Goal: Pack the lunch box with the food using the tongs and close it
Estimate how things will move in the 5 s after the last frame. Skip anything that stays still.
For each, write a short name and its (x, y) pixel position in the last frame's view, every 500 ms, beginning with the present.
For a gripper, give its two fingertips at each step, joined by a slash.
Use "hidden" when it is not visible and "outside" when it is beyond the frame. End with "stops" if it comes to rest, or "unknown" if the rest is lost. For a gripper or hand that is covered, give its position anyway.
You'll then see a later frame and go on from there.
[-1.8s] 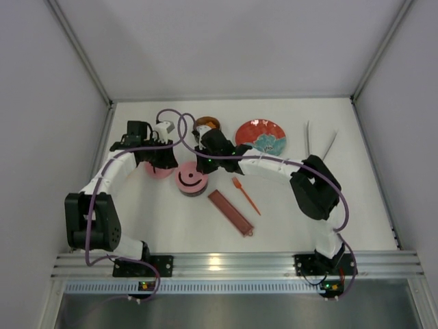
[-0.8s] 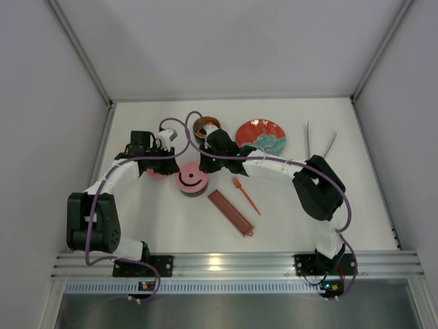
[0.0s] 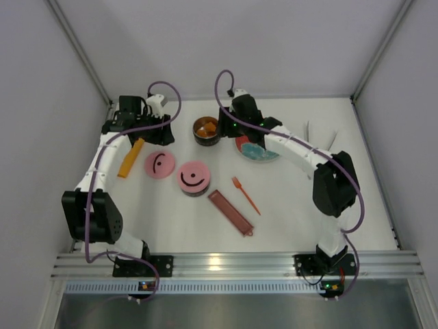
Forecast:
steel bowl with food: (207, 131) (207, 131) (211, 135) (218, 141) (222, 162) (198, 218) (195, 222) stops
round pink lid: (159, 164) (159, 164) (159, 164) (159, 164) (158, 164) (155, 150) (162, 162) (173, 181) (188, 220) (192, 220) (195, 220)
robot's left gripper: (163, 138)/(174, 140) (147, 149)/(161, 154) (147, 161)/(160, 166) (152, 159)/(159, 161) (157, 159)/(157, 159) (153, 145)/(154, 146) (157, 158)/(157, 158) (175, 176)/(175, 177) (185, 218)/(184, 219) (190, 217)/(190, 218) (194, 217)/(194, 218)
robot's right gripper: (216, 132)/(225, 131) (219, 121)/(227, 122) (220, 130)/(222, 130) (231, 137)/(231, 137) (239, 152)/(240, 152) (207, 204)/(207, 204) (198, 210)/(207, 201) (217, 195)/(234, 184) (233, 199)/(249, 193) (232, 201)/(248, 196) (234, 204)/(250, 199)

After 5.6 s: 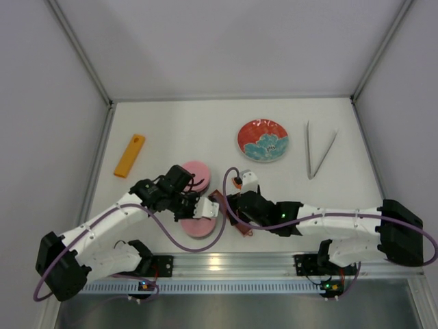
round pink lid: (198, 220) (200, 220) (199, 219) (198, 220) (198, 220) (196, 220) (195, 219) (196, 217) (195, 215) (195, 211) (196, 199)
robot's left gripper: (198, 217)/(198, 217) (196, 210)/(193, 228) (191, 196)/(192, 215) (190, 206)/(191, 223) (192, 202)/(194, 219) (191, 202)/(192, 219) (193, 201)/(194, 218) (192, 204)/(192, 217) (194, 212)/(194, 213) (193, 209)/(193, 209) (194, 195)/(194, 195)
robot's right gripper: (227, 211)/(243, 204) (220, 208)/(229, 204) (207, 194)/(215, 190) (203, 208)/(208, 205) (204, 203)/(213, 198) (208, 210)/(212, 208) (207, 209)/(211, 206) (206, 202)/(213, 198) (211, 205)/(218, 201) (213, 204)/(220, 200) (229, 181)/(236, 179)

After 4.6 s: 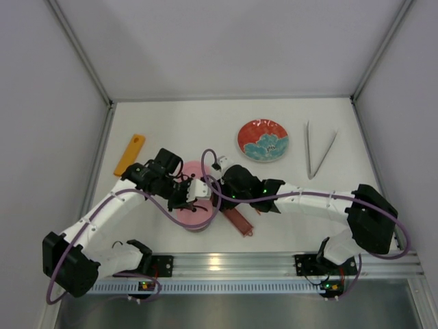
steel bowl with food: (195, 215) hidden hidden (192, 172) stops
round pink lid: (194, 210) (197, 196) (195, 182) (192, 170) stops
robot's left gripper: (193, 208)/(193, 208) (195, 190)/(195, 190) (189, 165)/(189, 165) (189, 163)/(189, 163) (189, 162)/(189, 162) (190, 163)/(190, 163) (189, 162)/(189, 169) (188, 155)/(191, 176) (170, 134)/(175, 140) (170, 147)/(173, 148) (174, 142)/(178, 144)
robot's right gripper: (213, 203)/(220, 198) (230, 177)/(237, 175) (224, 173)/(231, 171) (220, 173)/(227, 171) (216, 172)/(223, 170) (214, 171)/(221, 169) (213, 172)/(221, 169) (214, 169)/(221, 167) (196, 148)/(196, 148) (194, 158)/(194, 158) (193, 154)/(196, 153)

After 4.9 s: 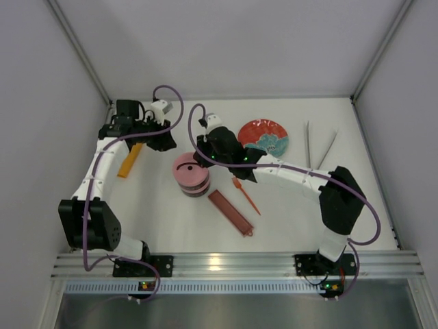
robot's left gripper: (173, 143)/(177, 145) (184, 150)/(186, 154) (188, 160)/(190, 164) (184, 173)/(185, 179) (185, 164)/(188, 172) (172, 150)/(181, 162) (164, 156)/(174, 171) (151, 146)/(165, 154) (124, 149)/(140, 150) (123, 167)/(141, 167) (122, 168)/(140, 168)
robot's right gripper: (194, 156)/(196, 155) (188, 153)/(201, 148) (192, 163)/(205, 158) (191, 162)/(203, 158) (191, 162)/(203, 158) (193, 160)/(205, 156) (193, 160)/(207, 155) (196, 157)/(213, 150) (240, 154)/(252, 152) (243, 188)/(252, 185) (245, 190)/(253, 187)

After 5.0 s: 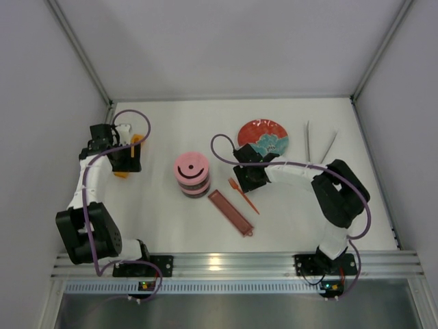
orange plastic fork: (244, 195) (244, 195) (241, 197) (237, 200) (232, 210) (227, 198) (230, 217) (238, 209) stops
translucent red cutlery case: (231, 212) (231, 212) (231, 212) (231, 213) (228, 216) (228, 216) (228, 216) (238, 209) stops
flat orange cutlery case lid: (129, 156) (129, 156) (129, 156) (129, 156) (129, 156) (129, 156) (129, 156) (129, 156) (131, 156) (127, 154) (131, 166)
robot's left gripper: (122, 168)/(140, 169) (121, 167)/(140, 168) (121, 168)/(140, 169) (121, 168)/(140, 169) (120, 169)/(139, 170) (120, 169)/(139, 170) (120, 169)/(139, 170) (120, 169)/(139, 171) (117, 148)/(137, 150) (119, 148)/(136, 150) (128, 154)/(139, 156)
robot's right gripper: (244, 190)/(253, 187) (240, 195)/(248, 191) (249, 192)/(249, 191) (235, 197)/(235, 197) (229, 207)/(229, 207) (226, 195)/(226, 194) (227, 209)/(227, 208) (219, 212)/(231, 204) (222, 211)/(238, 199) (228, 219)/(246, 206) (232, 221)/(250, 209)

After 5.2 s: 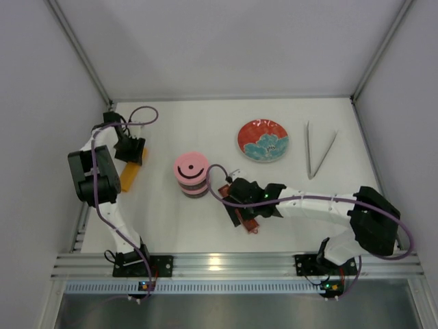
orange plastic fork: (238, 208) (238, 208) (238, 208) (237, 208) (239, 207) (238, 209) (236, 212) (234, 214) (233, 214) stops
translucent red cutlery case: (239, 208) (239, 208) (239, 208) (237, 208) (239, 208) (238, 210) (236, 213) (235, 215) (233, 215) stops
flat orange cutlery case lid: (132, 170) (128, 168) (125, 156) (137, 162) (146, 179) (156, 193) (166, 206) (174, 215) (178, 216) stops
robot's left gripper: (130, 162)/(141, 164) (125, 161)/(137, 165) (127, 143)/(138, 151) (142, 150)/(150, 161) (155, 169)/(158, 183) (170, 208)/(169, 222) (178, 209)/(178, 222) (184, 212)/(183, 226) (189, 210)/(189, 223) stops
robot's right gripper: (234, 218)/(253, 207) (251, 208)/(259, 209) (255, 221)/(262, 224) (252, 224)/(258, 226) (264, 217)/(265, 217) (274, 207)/(275, 207) (275, 204)/(275, 204) (263, 207)/(264, 207) stops

